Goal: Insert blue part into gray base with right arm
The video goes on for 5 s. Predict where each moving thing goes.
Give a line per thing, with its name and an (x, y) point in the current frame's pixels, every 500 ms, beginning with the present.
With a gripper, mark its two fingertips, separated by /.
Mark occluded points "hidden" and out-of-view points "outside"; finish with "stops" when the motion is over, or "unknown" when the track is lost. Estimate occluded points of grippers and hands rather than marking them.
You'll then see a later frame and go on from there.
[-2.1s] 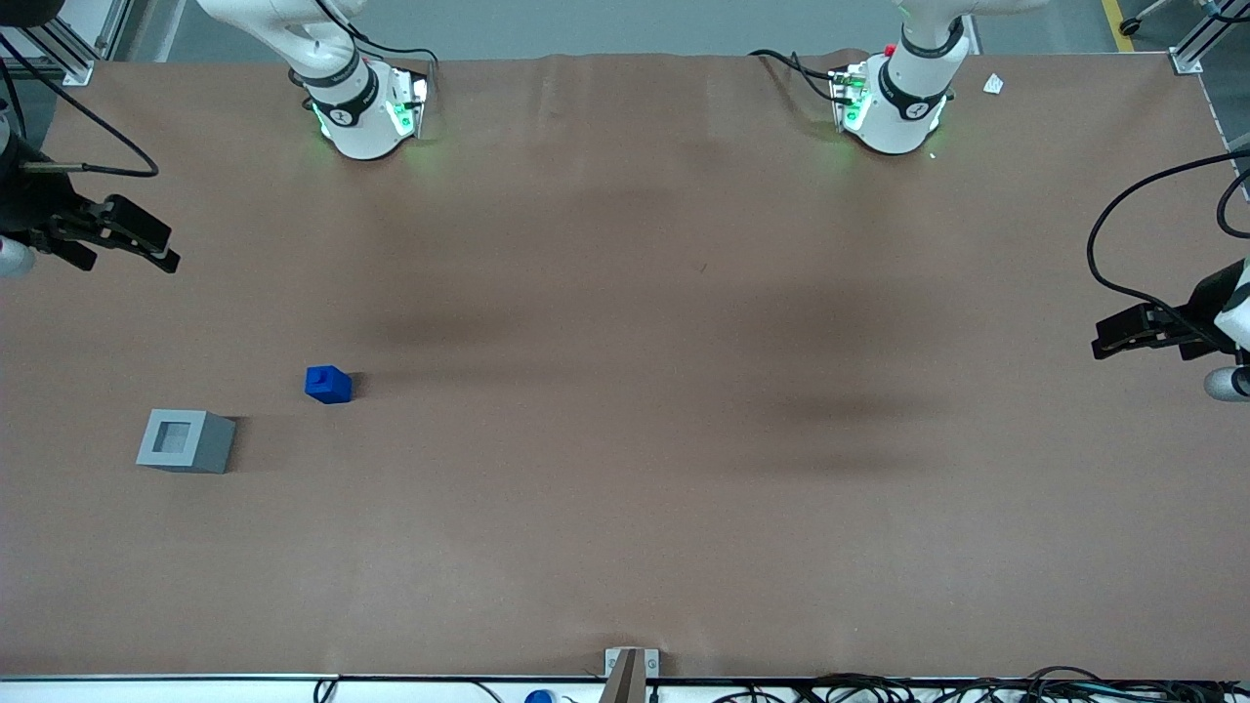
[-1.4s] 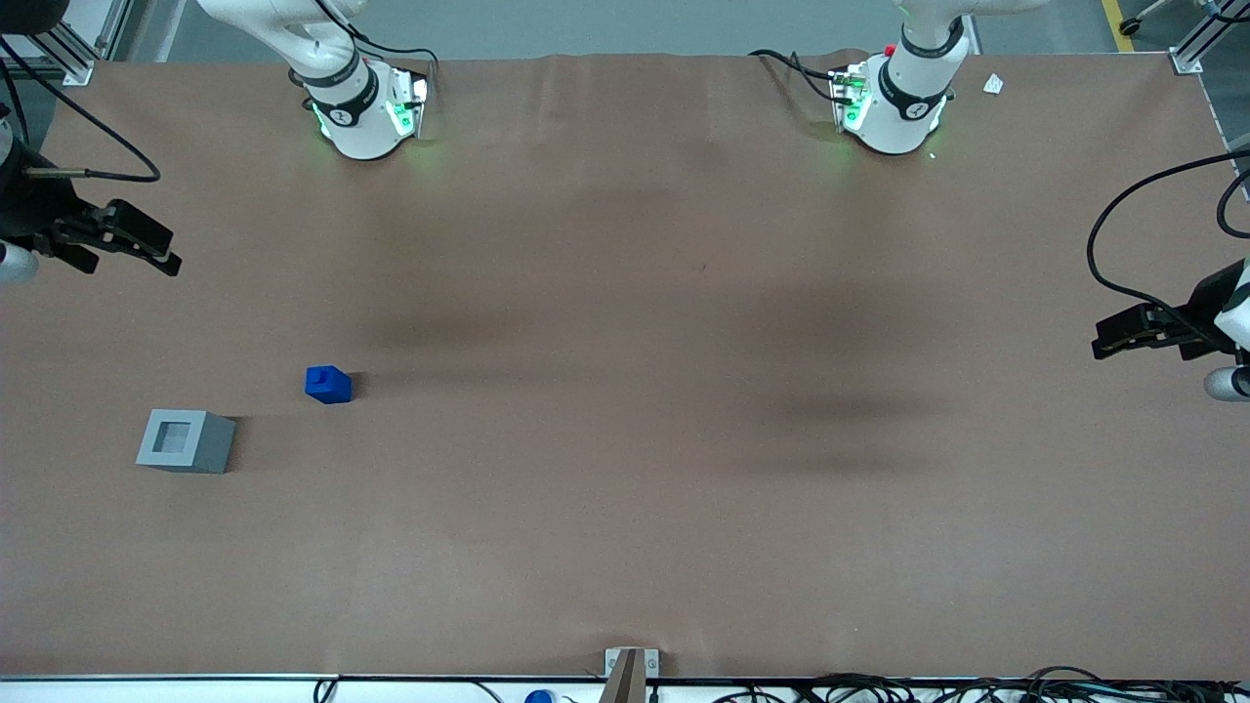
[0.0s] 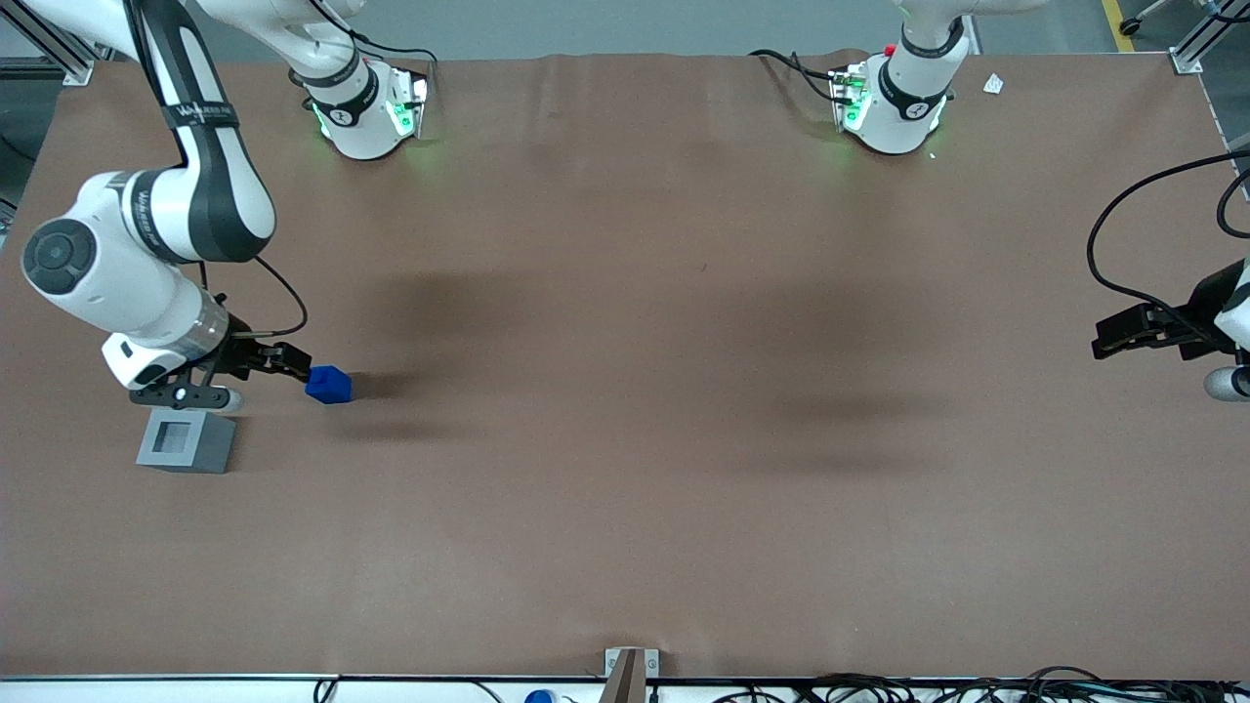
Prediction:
blue part: (328, 385) (328, 385) (328, 385) (328, 385) (327, 386) (326, 386) (295, 390) (240, 395) (192, 403) (157, 405) (149, 412)
gripper: (250, 374)/(305, 376) (272, 379)/(325, 381) (282, 385)/(333, 387) (289, 386)/(338, 387) (302, 384)/(345, 385) (315, 379)/(341, 379) (287, 384)/(314, 385) (224, 388)/(253, 390) (178, 396)/(208, 399) (141, 396)/(171, 399) (109, 401)/(140, 404)

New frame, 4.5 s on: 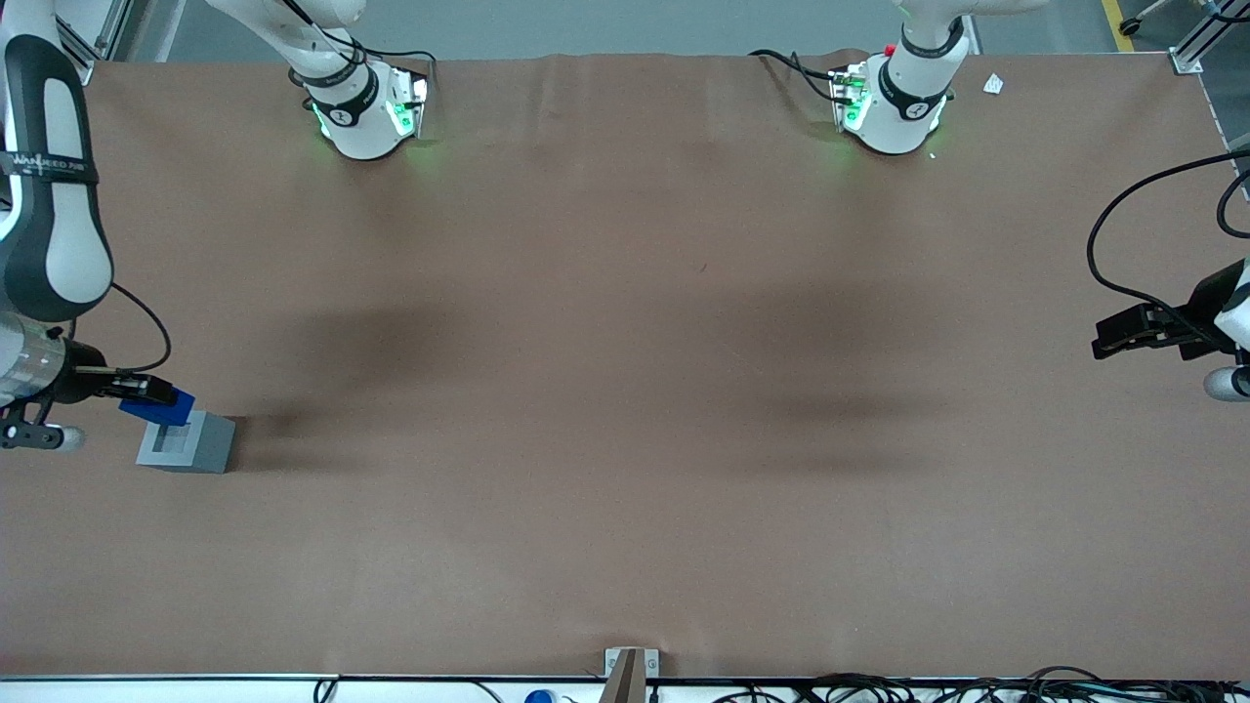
blue part: (158, 404) (149, 411) (141, 418) (142, 422) (147, 425) (152, 428) stops
gripper: (145, 395)/(175, 399) (110, 400)/(141, 403) (120, 413)/(149, 416) (136, 415)/(165, 417) (131, 421)/(160, 423) (135, 422)/(163, 423) stops

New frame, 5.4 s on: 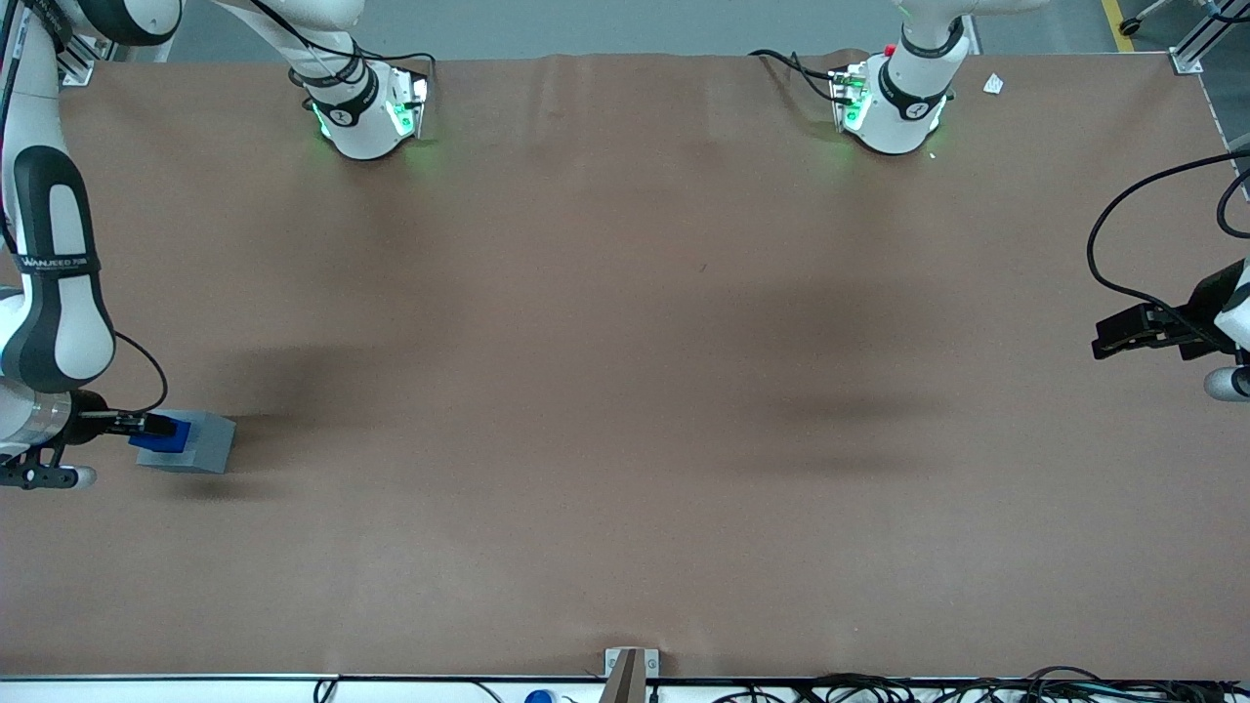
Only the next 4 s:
gripper: (137, 428)/(172, 430) (119, 430)/(173, 431) (70, 414)/(131, 414) (53, 353)/(121, 353) (51, 299)/(121, 305) (66, 268)/(135, 275) (74, 239)/(143, 246) (111, 232)/(183, 233) (109, 233)/(183, 233)

